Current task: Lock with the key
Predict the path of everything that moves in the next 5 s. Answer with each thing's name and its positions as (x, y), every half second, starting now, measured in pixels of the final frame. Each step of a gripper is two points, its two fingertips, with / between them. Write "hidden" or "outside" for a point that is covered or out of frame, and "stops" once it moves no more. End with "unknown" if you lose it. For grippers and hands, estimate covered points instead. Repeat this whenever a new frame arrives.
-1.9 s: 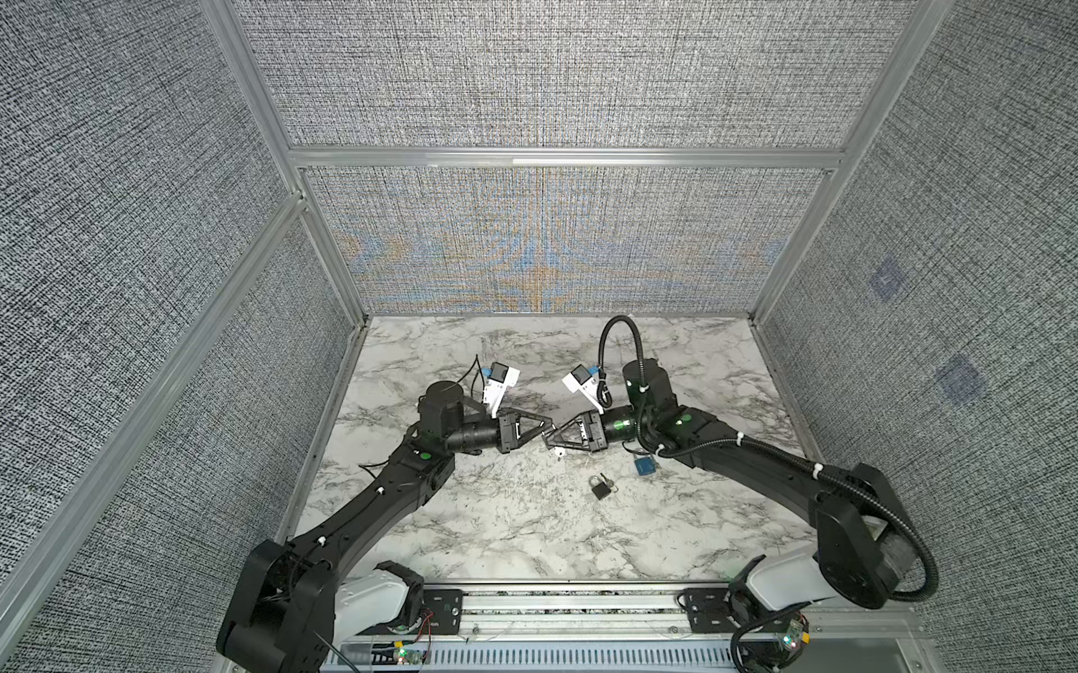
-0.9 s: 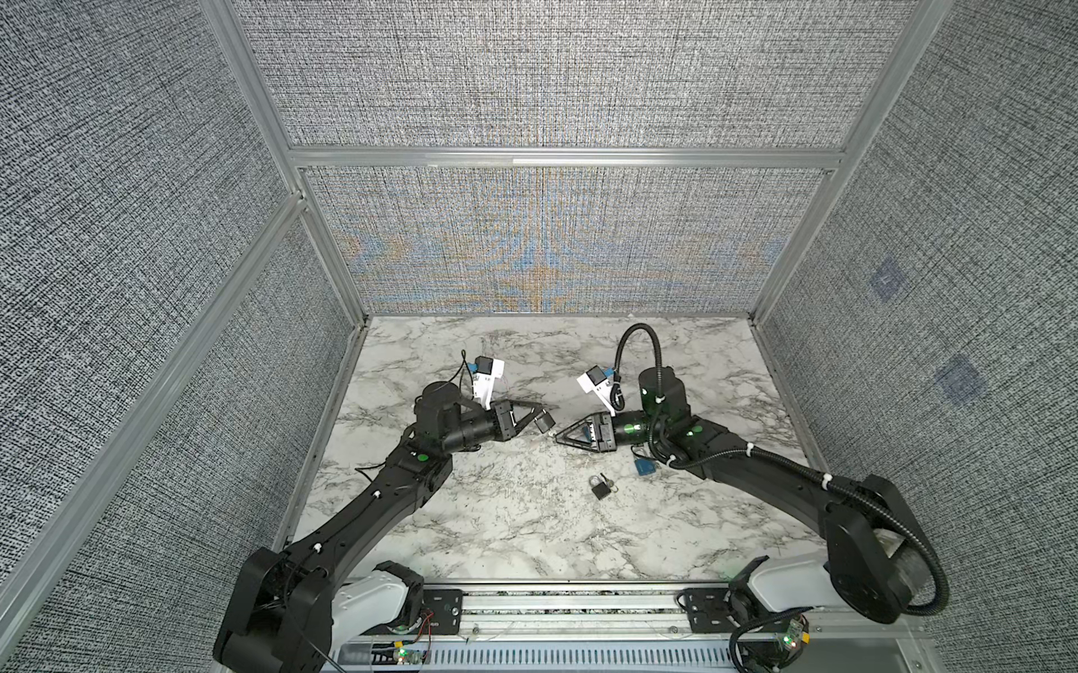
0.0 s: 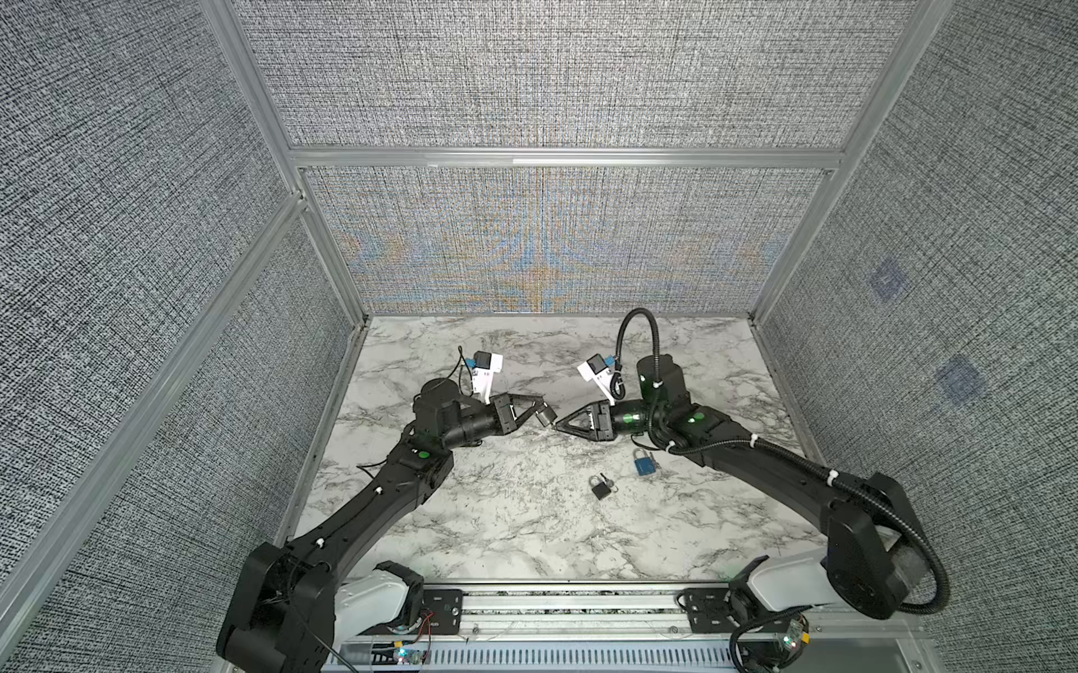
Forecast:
small black padlock: (546, 414) (546, 412) (538, 409) (529, 417) (524, 451) stops
small silver key: (556, 427) (555, 426) (552, 425) (564, 422) (561, 426) (559, 429) (553, 436) (546, 444) (539, 451) stops
robot's left gripper: (541, 400)/(542, 400) (544, 400)/(544, 399) (531, 393)/(531, 393) (526, 405)/(526, 405) (524, 440)/(524, 439) (519, 450)/(526, 447) (511, 440)/(521, 436) (495, 430)/(506, 425) (482, 422)/(494, 417) (456, 408)/(477, 400) (397, 394)/(441, 382)
robot's right gripper: (556, 426)/(560, 424) (553, 427)/(553, 427) (556, 438)/(556, 438) (568, 430)/(568, 430) (566, 422)/(566, 422) (564, 424)/(564, 424) (560, 429)/(560, 429) (545, 441)/(545, 441) (537, 451)/(545, 452) (545, 421)/(577, 418) (659, 378)/(701, 381)

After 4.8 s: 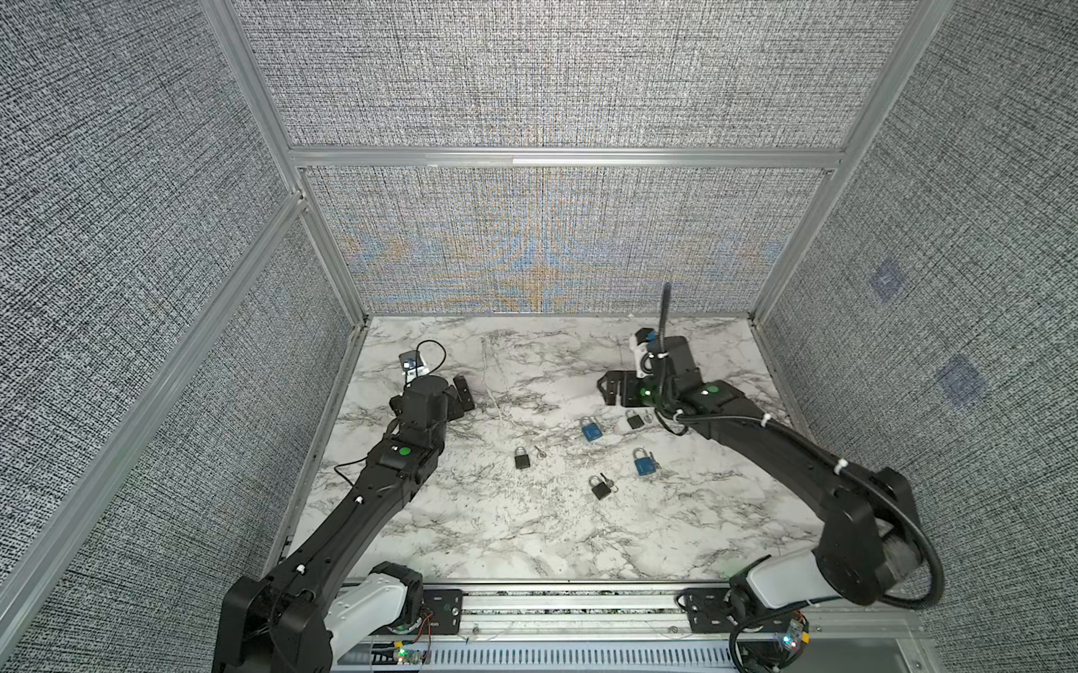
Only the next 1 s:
robot's left gripper: (416, 391)/(457, 378) (371, 407)/(414, 395) (369, 417)/(411, 406)
robot's right gripper: (600, 384)/(637, 384) (705, 410)/(750, 418) (710, 409)/(752, 419)

